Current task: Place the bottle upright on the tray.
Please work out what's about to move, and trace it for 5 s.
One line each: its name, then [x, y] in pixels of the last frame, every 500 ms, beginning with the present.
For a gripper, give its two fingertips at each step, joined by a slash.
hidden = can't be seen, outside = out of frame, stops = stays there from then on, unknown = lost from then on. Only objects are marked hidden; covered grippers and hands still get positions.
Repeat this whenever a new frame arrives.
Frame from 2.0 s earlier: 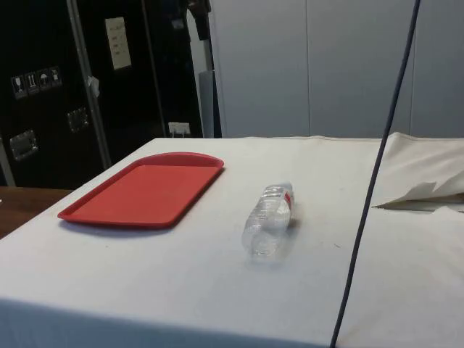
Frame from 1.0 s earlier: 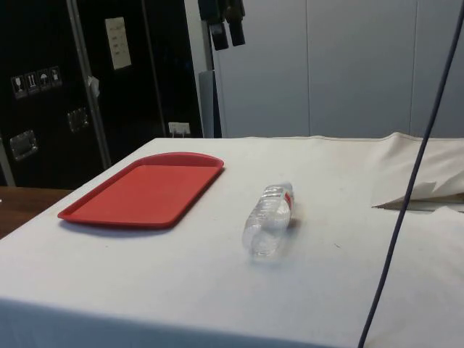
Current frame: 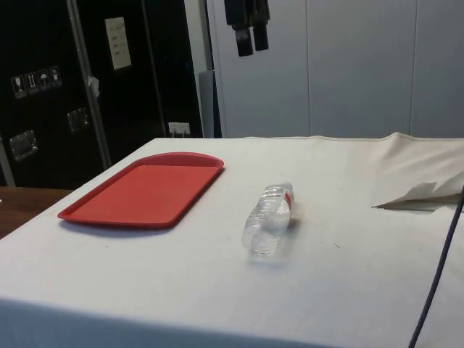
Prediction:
black two-finger gripper: [246, 54]/[262, 49] [245, 75]/[263, 67] [244, 96]/[265, 86] [250, 119]/[270, 107] [255, 142]/[275, 128] [260, 165]/[280, 149] [263, 177]/[285, 160] [264, 184]/[289, 167] [263, 184]/[290, 167] stops

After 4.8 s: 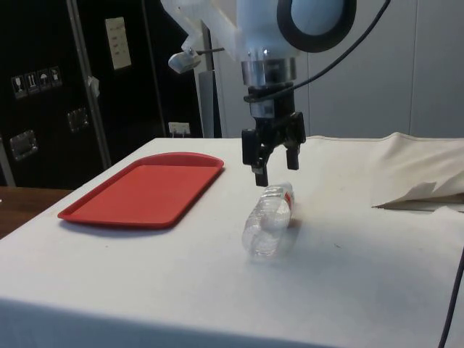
black two-finger gripper: [262, 186]/[293, 169] [259, 187]/[294, 171] [258, 187]/[296, 172] [257, 188]/[298, 173] [256, 189]/[300, 175] [256, 189]/[302, 176] [255, 189]/[304, 177] [255, 190]/[305, 180] [254, 191]/[305, 183] [248, 188]/[299, 183] [242, 187]/[294, 185]

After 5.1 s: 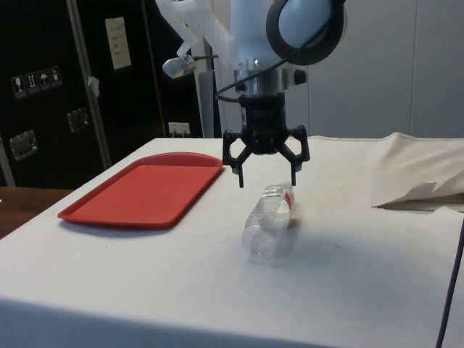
black two-finger gripper: [241, 187]/[294, 185] [244, 189]/[295, 189] [242, 193]/[293, 194] [242, 193]/[292, 195] [243, 193]/[293, 194] [244, 192]/[295, 193] [245, 197]/[297, 197] [249, 195]/[300, 194] [251, 194]/[301, 193] stops

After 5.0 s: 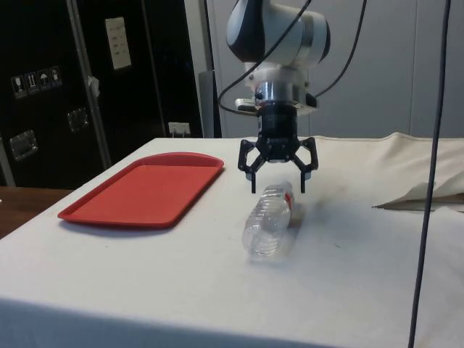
black two-finger gripper: [254, 192]/[303, 192] [256, 191]/[305, 191] [257, 194]/[306, 194] [257, 195]/[305, 195] [256, 197]/[305, 197] [256, 198]/[304, 198] [256, 199]/[304, 198] [257, 200]/[306, 199] [256, 202]/[304, 201] [253, 203]/[302, 204] [252, 205]/[300, 205]

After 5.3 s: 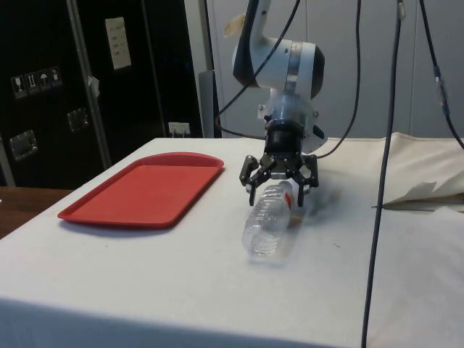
clear plastic bottle: [269, 219] [269, 219] [269, 219] [268, 215] [265, 209] [259, 187] [254, 168] [250, 153] [246, 141] stops
black two-finger gripper: [252, 205]/[300, 206] [252, 208]/[302, 209] [252, 209]/[301, 210] [262, 208]/[286, 209] [259, 202]/[282, 203] [255, 180]/[278, 183] [250, 162]/[273, 165] [247, 147]/[270, 150] [245, 136]/[268, 140] stops

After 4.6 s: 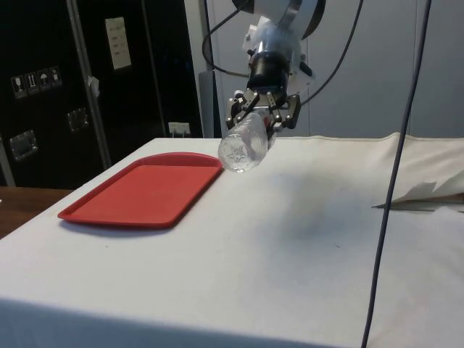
clear plastic bottle: [246, 141] [247, 142] [249, 138] [249, 123] [249, 116] [250, 113] [251, 112] [251, 109] [251, 106] [251, 103] [250, 102]
black two-finger gripper: [244, 136]/[268, 139] [246, 136]/[269, 139] [247, 132]/[270, 133] [247, 117]/[270, 117] [246, 111]/[270, 109] [246, 107]/[269, 104] [245, 104]/[268, 101] [244, 101]/[267, 97] [243, 98]/[266, 93] [241, 95]/[264, 90] [240, 93]/[263, 88]

